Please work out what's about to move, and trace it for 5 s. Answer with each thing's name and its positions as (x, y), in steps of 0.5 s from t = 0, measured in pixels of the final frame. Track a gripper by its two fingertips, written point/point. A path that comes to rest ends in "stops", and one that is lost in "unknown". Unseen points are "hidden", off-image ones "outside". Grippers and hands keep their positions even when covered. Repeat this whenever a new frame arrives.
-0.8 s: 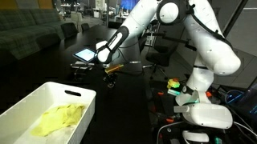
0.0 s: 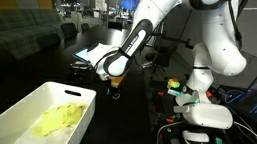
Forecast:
black tape roll: (116, 96) (114, 103) (112, 108) (112, 114) (114, 120) hidden hidden hidden hidden hidden hidden
gripper: (118, 94)/(118, 95) (115, 102)/(115, 104) (112, 104)/(112, 106) (111, 108)/(111, 110) (112, 119)/(112, 122) (110, 132)/(111, 135) (108, 141)/outside outside outside outside outside

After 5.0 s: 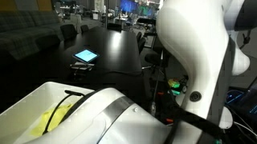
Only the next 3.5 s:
gripper: outside outside outside outside (91, 142)/outside (95, 104)/(107, 126) (109, 73)/(113, 88) (133, 63)/(136, 73)

